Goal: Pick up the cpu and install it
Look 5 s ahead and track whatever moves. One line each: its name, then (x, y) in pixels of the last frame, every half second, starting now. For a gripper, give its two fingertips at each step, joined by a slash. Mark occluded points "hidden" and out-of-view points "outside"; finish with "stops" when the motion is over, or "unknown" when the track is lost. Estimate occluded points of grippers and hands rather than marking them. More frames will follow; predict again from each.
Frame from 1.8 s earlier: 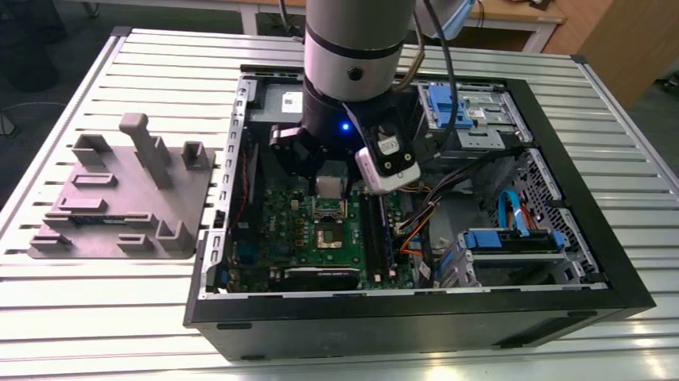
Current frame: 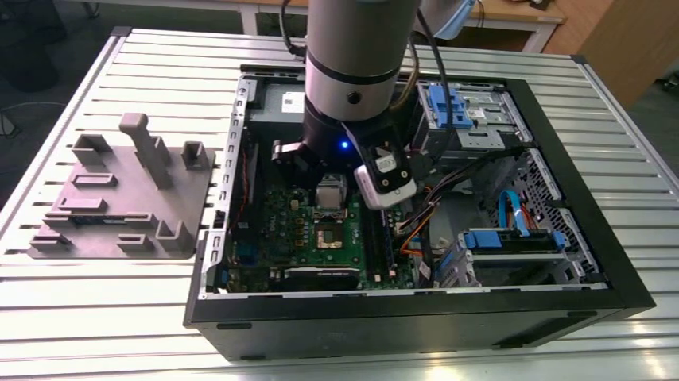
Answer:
silver square CPU: (329, 198) (334, 202) (336, 203) (336, 203) (336, 203) (336, 204) (336, 209) (336, 214) (335, 219) (334, 223) (334, 226)
gripper: (346, 204)/(318, 203) (353, 208)/(325, 207) (354, 209)/(326, 208) (354, 210)/(326, 209) (354, 210)/(326, 209) (354, 210)/(326, 209) (354, 214)/(326, 213) (353, 218)/(326, 219) (352, 222)/(325, 223) (351, 226)/(325, 227) (350, 230)/(324, 231)

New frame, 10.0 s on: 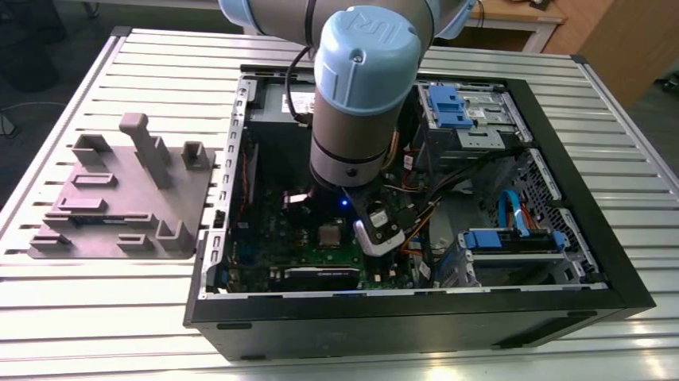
gripper: (348, 238)/(319, 238) (347, 238)/(320, 238) (347, 238)/(320, 238) (347, 239)/(320, 239) (347, 239)/(320, 239) (349, 238)/(318, 238) (349, 237)/(318, 237) (350, 235)/(318, 235) (350, 231)/(318, 231) (346, 229)/(323, 229) (340, 229)/(329, 229)

